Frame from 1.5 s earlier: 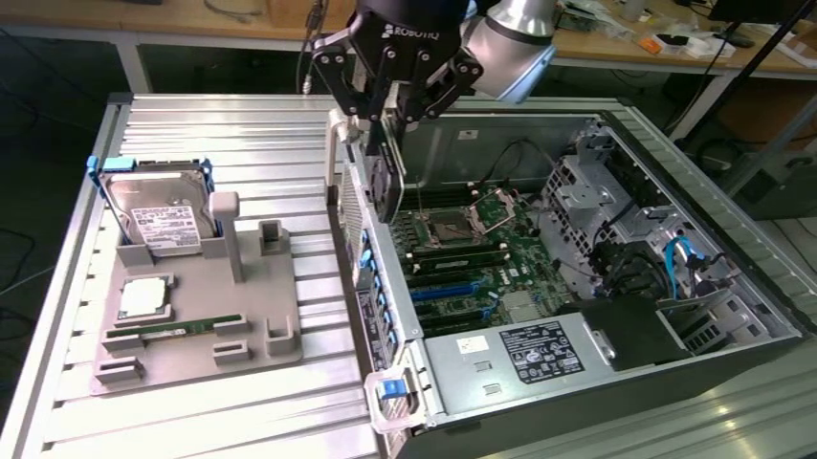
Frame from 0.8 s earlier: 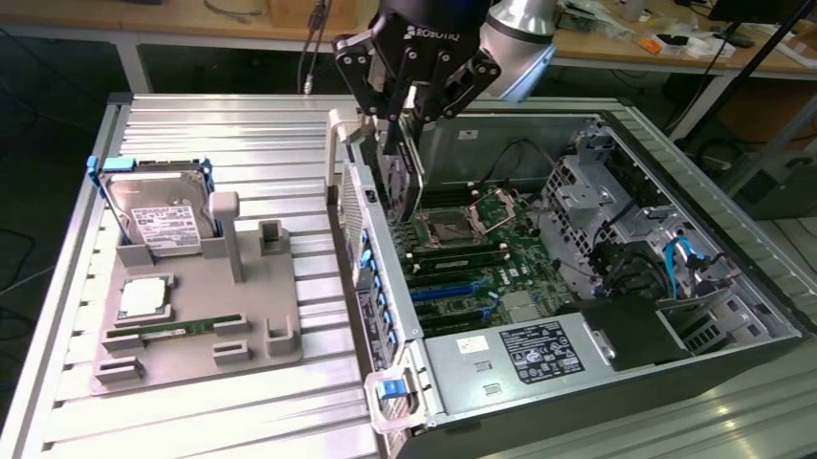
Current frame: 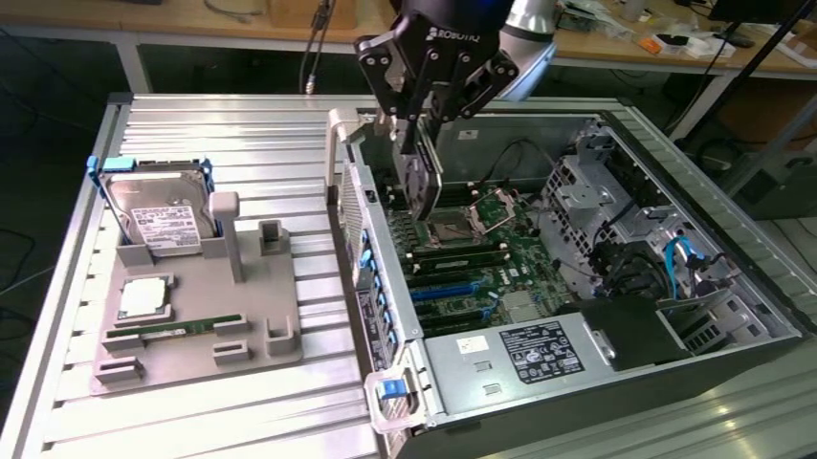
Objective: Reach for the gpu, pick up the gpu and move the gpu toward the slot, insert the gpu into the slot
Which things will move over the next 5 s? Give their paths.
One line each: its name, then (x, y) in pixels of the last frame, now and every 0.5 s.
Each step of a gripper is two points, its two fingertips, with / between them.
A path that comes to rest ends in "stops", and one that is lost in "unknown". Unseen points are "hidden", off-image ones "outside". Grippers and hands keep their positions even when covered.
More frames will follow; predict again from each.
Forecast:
graphics card: (417, 161) (428, 160) (438, 159) (449, 158) (460, 158) (470, 157) (478, 157) (489, 156) (500, 156) (512, 156) (523, 156)
gripper: (424, 146)/(407, 146) (435, 145)/(418, 145) (446, 145)/(429, 145) (456, 144)/(439, 144) (465, 143)/(449, 144) (475, 143)/(459, 143) (484, 143)/(468, 143) (495, 142)/(480, 142) (507, 142)/(492, 142) (521, 142)/(506, 142) (535, 142)/(520, 142)

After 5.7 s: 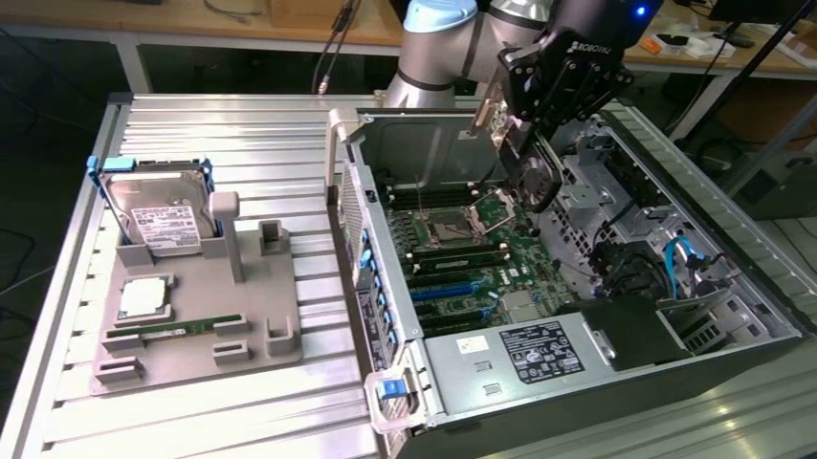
graphics card: (525, 156) (524, 156) (523, 155) (521, 155) (520, 154) (518, 154) (516, 154) (514, 154) (512, 155) stops
gripper: (537, 142)/(522, 142) (536, 142)/(522, 143) (536, 142)/(523, 144) (535, 142)/(523, 145) (535, 142)/(524, 146) (534, 143)/(525, 148) (533, 144)/(525, 150) (533, 144)/(526, 152) (532, 145)/(527, 153) stops

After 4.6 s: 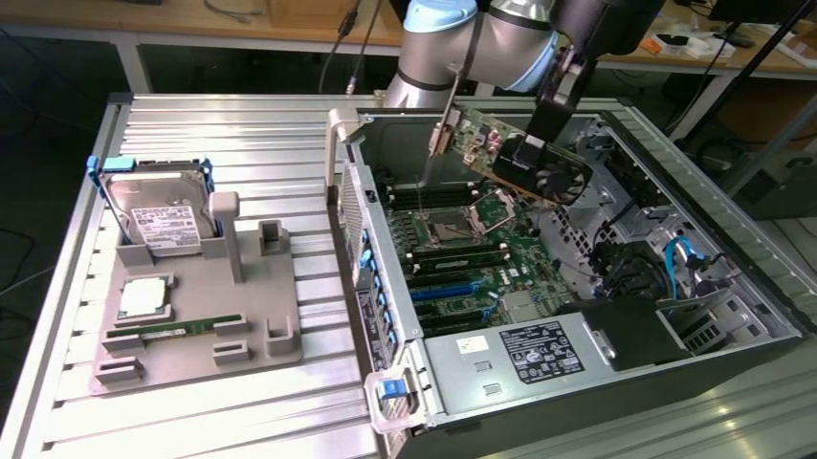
graphics card: (509, 157) (509, 161) (508, 165) (508, 169) (508, 174) (508, 177) (508, 181) (505, 186) (502, 191) (499, 198) (495, 204)
gripper: (532, 146)/(528, 155) (531, 152)/(528, 161) (530, 158)/(529, 167) (529, 161)/(529, 171) (530, 163)/(531, 174) (534, 165)/(536, 175) (530, 170)/(532, 180) (527, 174)/(530, 184) (525, 177)/(529, 188) (522, 182)/(527, 193) (518, 187)/(524, 198)

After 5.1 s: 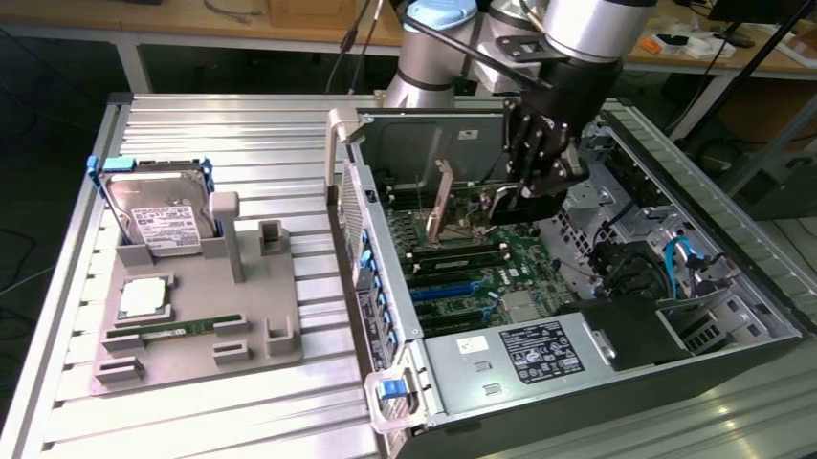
graphics card: (493, 205) (486, 213) (482, 221) (479, 228) (478, 236) (478, 243) (478, 251) (474, 255) (469, 258) (463, 261) (457, 265)
gripper: (515, 189)/(522, 199) (504, 198)/(510, 209) (500, 204)/(506, 215) (499, 213)/(505, 223) (501, 224)/(507, 235) (503, 233)/(509, 245) (501, 239)/(507, 250) (491, 242)/(496, 253) (483, 244)/(487, 256) (479, 249)/(484, 260) (473, 253)/(477, 264)

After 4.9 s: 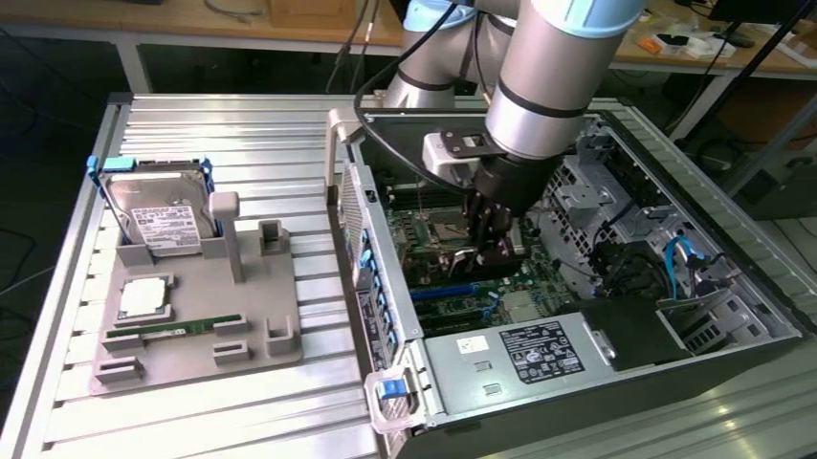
gripper: (474, 252)/(479, 264) (470, 256)/(475, 267) (467, 258)/(472, 269) (464, 258)/(469, 270) stops

